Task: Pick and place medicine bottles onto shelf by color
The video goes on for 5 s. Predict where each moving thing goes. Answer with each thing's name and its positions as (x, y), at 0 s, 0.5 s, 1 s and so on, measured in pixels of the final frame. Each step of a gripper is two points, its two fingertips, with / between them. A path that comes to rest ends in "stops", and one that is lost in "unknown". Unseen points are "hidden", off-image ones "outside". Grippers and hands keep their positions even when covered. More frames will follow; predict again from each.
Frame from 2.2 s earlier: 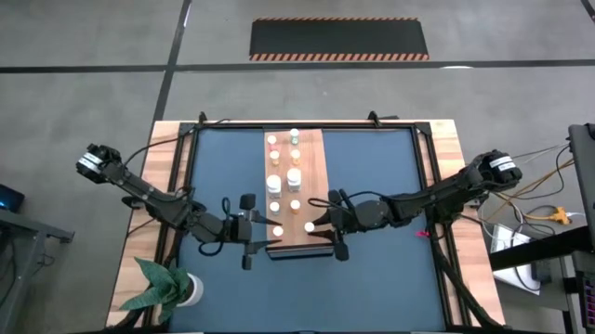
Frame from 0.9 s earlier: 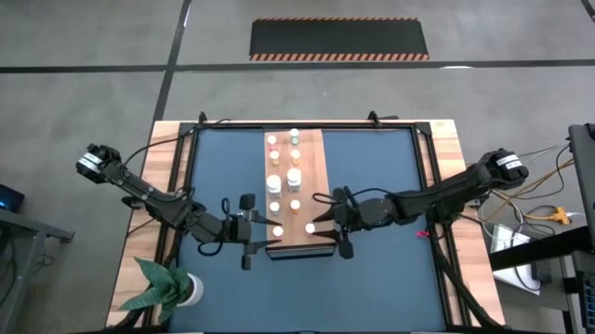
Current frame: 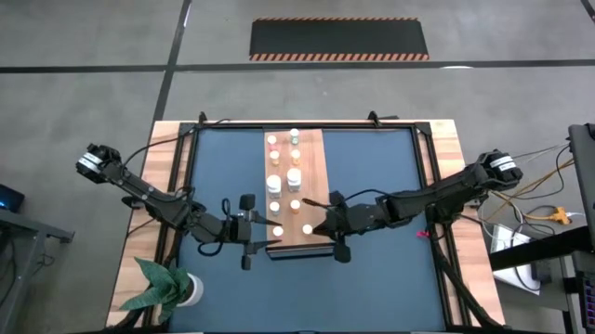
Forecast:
robot's left gripper: (281, 226)/(281, 240) (281, 227)/(281, 240) (277, 226)/(277, 236) (282, 230)/(282, 231) (278, 231)/(278, 231) (277, 231)/(277, 231) (281, 234)/(281, 234) (280, 233)/(280, 233) (282, 236)/(282, 236) (276, 237)/(276, 237) (254, 212)/(254, 212)
robot's right gripper: (313, 232)/(313, 232) (303, 231)/(303, 231) (311, 228)/(311, 228) (314, 229)/(314, 229) (314, 229)/(314, 229) (316, 230)/(316, 230) (317, 234)/(317, 234) (319, 236)/(319, 236) (321, 233)/(321, 233) (321, 225)/(321, 225) (310, 172)/(310, 172)

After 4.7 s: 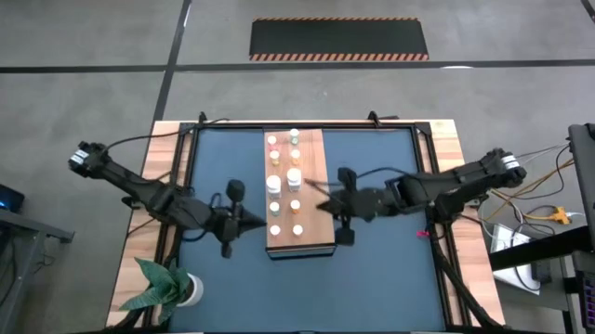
robot's left gripper: (267, 224)/(267, 224) (251, 207)/(251, 207) (254, 208)/(254, 208) (254, 202)/(254, 202) (249, 189)/(249, 189) (246, 187)/(246, 187) stops
robot's right gripper: (317, 208)/(317, 208) (309, 158)/(309, 158) (306, 157)/(308, 148) (300, 130)/(300, 127) (294, 120)/(294, 120) (293, 127)/(293, 127) (295, 121)/(295, 121) (293, 129)/(293, 129) (294, 133)/(294, 133) stops

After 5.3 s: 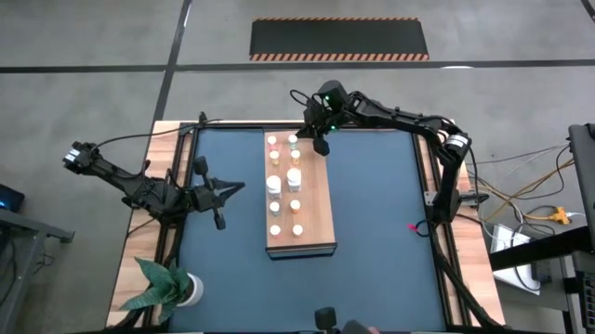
robot's left gripper: (244, 183)/(244, 183) (244, 182)/(244, 182) (244, 182)/(244, 182) (244, 182)/(244, 182) (247, 191)/(247, 191) (259, 210)/(259, 210) (255, 191)/(255, 191) (241, 144)/(241, 144) (259, 171)/(259, 171) (272, 185)/(272, 185) (277, 183)/(277, 183)
robot's right gripper: (295, 136)/(295, 136) (308, 142)/(308, 142) (300, 156)/(300, 156) (297, 156)/(297, 156) (306, 168)/(306, 168) (323, 202)/(323, 202) (316, 189)/(316, 189) (315, 114)/(315, 114) (315, 100)/(315, 100) (300, 114)/(300, 114) (301, 118)/(301, 118)

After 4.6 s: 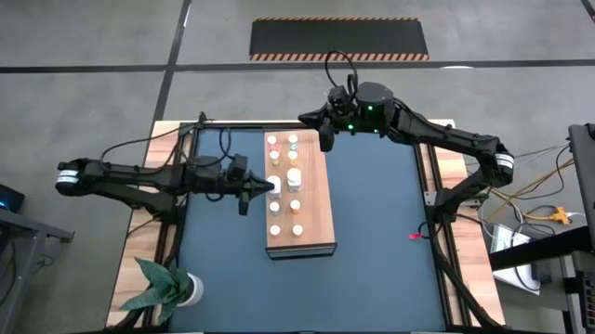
robot's left gripper: (274, 186)/(274, 186) (277, 182)/(277, 182) (276, 178)/(276, 178) (261, 180)/(261, 180) (266, 188)/(266, 188) (262, 183)/(262, 183) (260, 183)/(260, 183) (257, 182)/(257, 182) (254, 173)/(254, 173) (253, 167)/(253, 167) (250, 165)/(250, 165)
robot's right gripper: (299, 117)/(299, 117) (302, 119)/(302, 119) (302, 120)/(302, 120) (315, 161)/(315, 161) (312, 179)/(312, 179) (311, 161)/(311, 161) (308, 163)/(308, 163) (303, 156)/(303, 156) (304, 140)/(304, 140) (289, 139)/(289, 139) (274, 132)/(274, 132)

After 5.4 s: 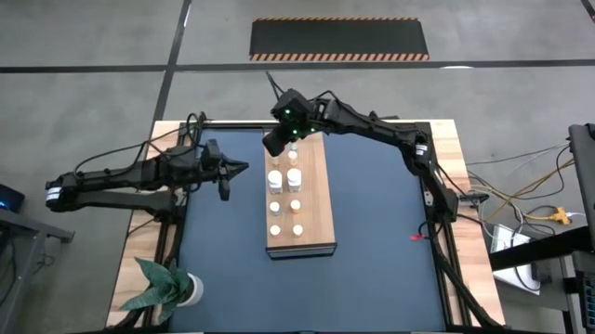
robot's right gripper: (271, 137)/(271, 137) (273, 136)/(273, 136) (273, 135)/(273, 135) (272, 135)/(272, 135) (268, 135)/(268, 135) (268, 140)/(268, 140) (270, 135)/(270, 135) (270, 131)/(270, 131) (269, 124)/(269, 124) (269, 130)/(269, 130) (284, 138)/(284, 138)

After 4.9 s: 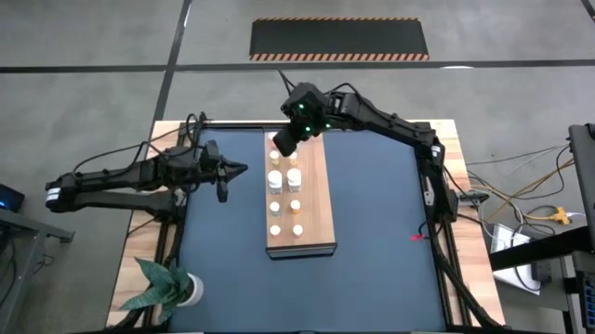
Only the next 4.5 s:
robot's right gripper: (279, 136)/(279, 136) (305, 136)/(305, 136) (308, 136)/(308, 136) (294, 138)/(294, 138) (293, 137)/(293, 137) (293, 132)/(293, 132) (289, 130)/(289, 130) (307, 124)/(307, 124) (301, 129)/(301, 129) (299, 134)/(299, 134)

